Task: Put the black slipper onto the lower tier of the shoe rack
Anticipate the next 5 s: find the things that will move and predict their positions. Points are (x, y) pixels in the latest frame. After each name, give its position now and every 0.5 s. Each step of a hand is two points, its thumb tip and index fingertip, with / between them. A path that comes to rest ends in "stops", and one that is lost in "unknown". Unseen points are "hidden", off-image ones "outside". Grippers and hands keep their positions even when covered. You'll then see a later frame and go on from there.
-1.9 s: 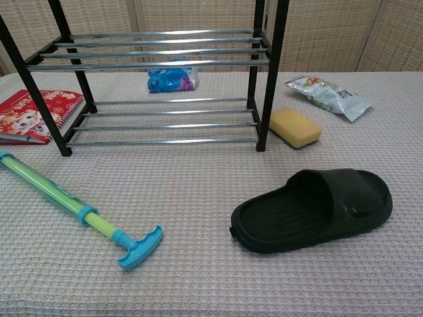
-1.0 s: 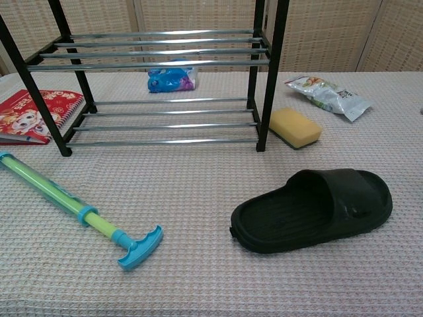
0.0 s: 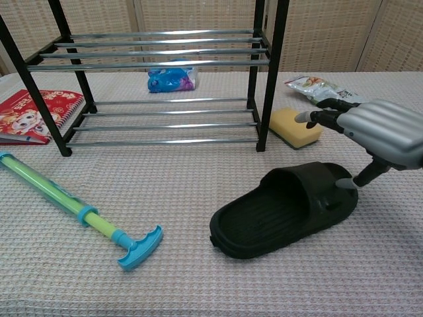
black slipper: (286, 208) (259, 215) (258, 215) (268, 222) (271, 225) (271, 225) (244, 219) (209, 215) (185, 213) stops
right robot hand: (337, 183)/(296, 119) (291, 163)/(254, 99) (268, 210)/(212, 167) (301, 227)/(238, 199) (334, 213)/(266, 171) (333, 206)/(266, 148) (293, 200)/(228, 140) (247, 190)/(184, 133) (216, 177)/(155, 119) (245, 167)/(180, 100) (379, 141)/(328, 44)

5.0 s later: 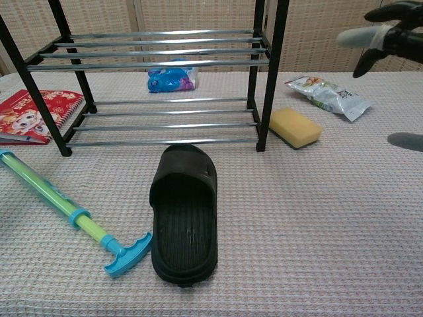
black slipper: (184, 214) (184, 214) (184, 214) (184, 214) (184, 214) (184, 214) (184, 214) (185, 215) (188, 216) (191, 212) (188, 191)
left robot hand: outside (44, 176)/(100, 109) (73, 192)/(138, 138) (94, 215)/(175, 181) (128, 220)/(213, 200) (147, 224)/(232, 216) (150, 229)/(225, 227) (151, 232)/(223, 233) (156, 235)/(226, 237) (160, 233)/(229, 230) (155, 214)/(223, 207)

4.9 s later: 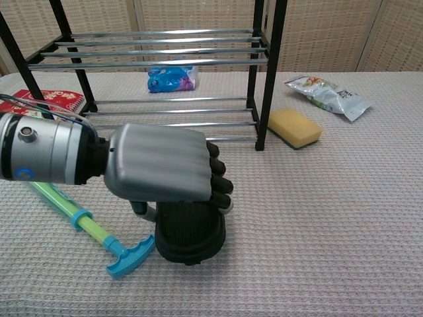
black slipper: (189, 194) (182, 177) (185, 147) (187, 120) (178, 119) (173, 123) (173, 123) (170, 120) (165, 116) stops
left robot hand: (157, 217)/(225, 211) (148, 199)/(218, 191) (154, 167)/(218, 158) (163, 141)/(218, 132) (156, 131)/(213, 121) (147, 140)/(210, 128) (145, 154)/(210, 144) (140, 156)/(201, 147) (132, 155)/(186, 144) (121, 155)/(174, 132) (46, 173)/(97, 129)

